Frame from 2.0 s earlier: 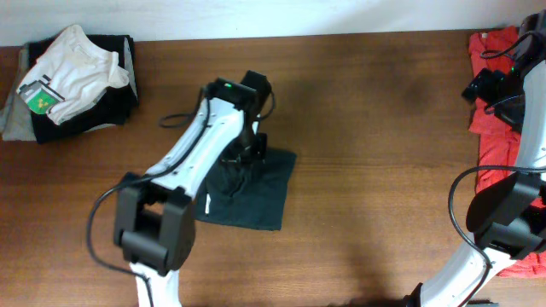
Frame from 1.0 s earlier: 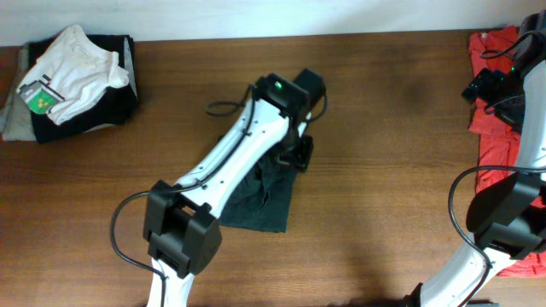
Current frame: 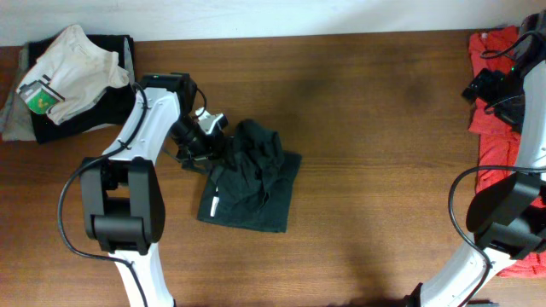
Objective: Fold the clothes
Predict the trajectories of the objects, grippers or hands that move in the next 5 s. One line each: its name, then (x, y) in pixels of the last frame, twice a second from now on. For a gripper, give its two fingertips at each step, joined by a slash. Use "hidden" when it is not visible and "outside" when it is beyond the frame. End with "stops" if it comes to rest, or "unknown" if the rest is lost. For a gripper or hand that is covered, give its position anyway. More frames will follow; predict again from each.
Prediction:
robot's left gripper: (213, 172)/(237, 168) (239, 175)/(239, 175) (274, 206)/(274, 206) (286, 190)/(310, 204) (217, 133)/(249, 132) (247, 137)/(268, 138) (238, 136)/(260, 138) (258, 146)/(258, 146) (299, 142)/(299, 142) (313, 145)/(316, 145) (315, 129)/(351, 139)

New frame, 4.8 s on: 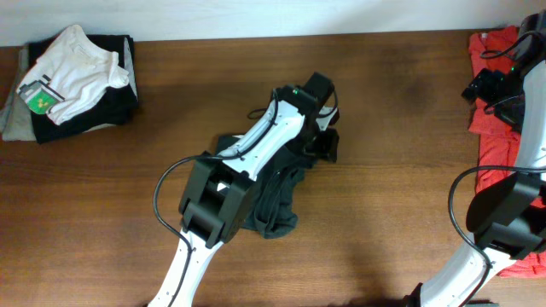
dark Nike T-shirt: (258, 180) (258, 180) (259, 180) (261, 181) (271, 183) (278, 185) (278, 185) (279, 185) (280, 185) (284, 182) (284, 182)
robot's left gripper: (318, 156)/(336, 159) (282, 126)/(321, 137) (267, 164)/(300, 173) (269, 187)/(300, 197) (301, 193)/(307, 196) (306, 190)/(316, 194) (297, 171)/(310, 178) (299, 195)/(313, 202) (309, 196)/(309, 196) (325, 179)/(332, 183) (288, 184)/(312, 199)

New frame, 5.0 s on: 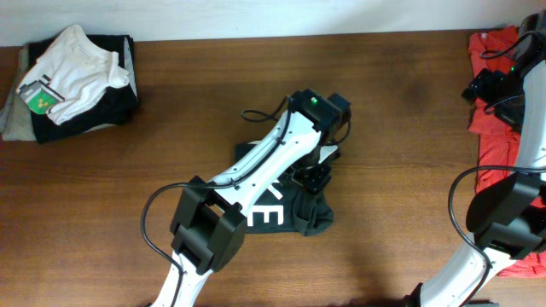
robot's left gripper: (288, 184)/(312, 199) (290, 205)/(316, 218) (302, 214)/(304, 215) (308, 206)/(308, 206) (307, 207)/(315, 212) (307, 203)/(315, 208) (304, 195)/(312, 200) (317, 186)/(317, 186) (340, 206)/(340, 206) (362, 190)/(377, 204) (311, 160)/(311, 160)

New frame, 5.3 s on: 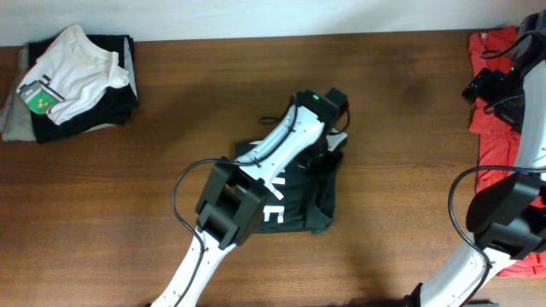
dark Nike T-shirt: (286, 182) (287, 182) (287, 182) (288, 182) (290, 182) (293, 182) (301, 187) (305, 188) stops
robot's left gripper: (323, 181)/(323, 181) (333, 178)/(333, 178) (296, 193)/(296, 193) (297, 211)/(297, 211) (313, 200)/(313, 200) (336, 205)/(336, 205) (339, 205)/(341, 206) (340, 219)/(345, 222) (235, 133)/(275, 139) (221, 160)/(261, 161) (247, 195)/(277, 192)

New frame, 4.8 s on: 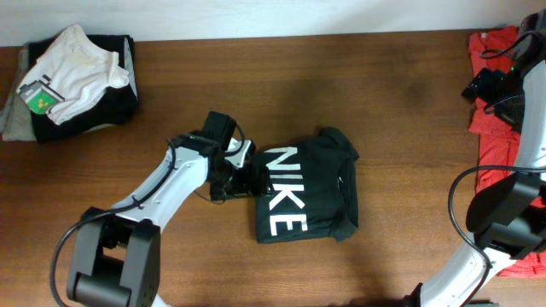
dark Nike T-shirt: (305, 188) (307, 186) (237, 127) (179, 89) (140, 84) (101, 80) (79, 77) (83, 77) (87, 77) stops
robot's left gripper: (239, 194)/(273, 191) (263, 195)/(285, 190) (227, 135)/(227, 135) (140, 69)/(141, 69) (91, 34)/(92, 34) (20, 93)/(41, 85) (7, 43)/(13, 40) (74, 88)/(74, 88) (59, 44)/(59, 44) (100, 55)/(101, 55) (40, 74)/(83, 55)

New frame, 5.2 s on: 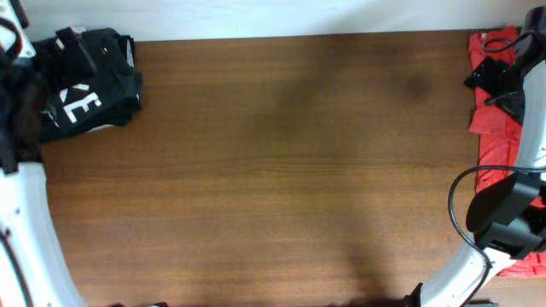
robot's left gripper: (30, 65)/(83, 44) (53, 87)/(103, 68) (53, 87)/(103, 68) (54, 88)/(104, 69) (54, 88)/(104, 69) (54, 88)/(104, 69) (57, 95)/(106, 75) (104, 182)/(153, 173) (123, 201)/(167, 192) stops
robot's right gripper: (474, 89)/(511, 116) (443, 74)/(490, 98) (440, 98)/(492, 120) (406, 177)/(446, 184) (403, 174)/(441, 176) (390, 182)/(426, 186) stops

